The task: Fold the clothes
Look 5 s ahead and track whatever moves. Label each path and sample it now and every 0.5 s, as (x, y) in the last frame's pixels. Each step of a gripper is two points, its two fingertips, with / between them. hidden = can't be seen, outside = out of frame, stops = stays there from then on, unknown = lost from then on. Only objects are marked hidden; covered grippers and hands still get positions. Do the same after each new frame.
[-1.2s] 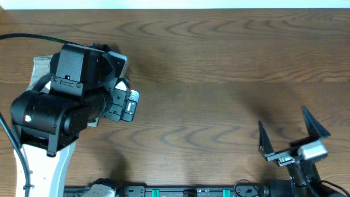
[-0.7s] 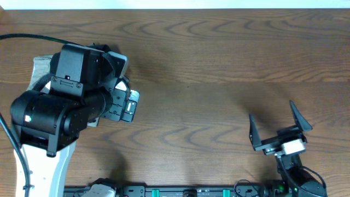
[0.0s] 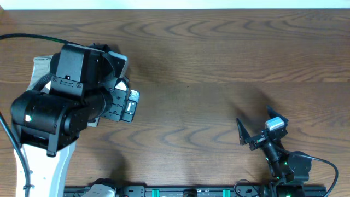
robot's left gripper: (99, 90)/(134, 101) (99, 90)/(134, 101) (89, 87)/(127, 98) (45, 90)/(93, 92) (48, 95)/(97, 97) (44, 132)/(94, 130) (68, 109)/(109, 109) (94, 107)/(124, 109) (97, 111)/(126, 112) (98, 111)/(126, 112) (93, 111)/(122, 111)

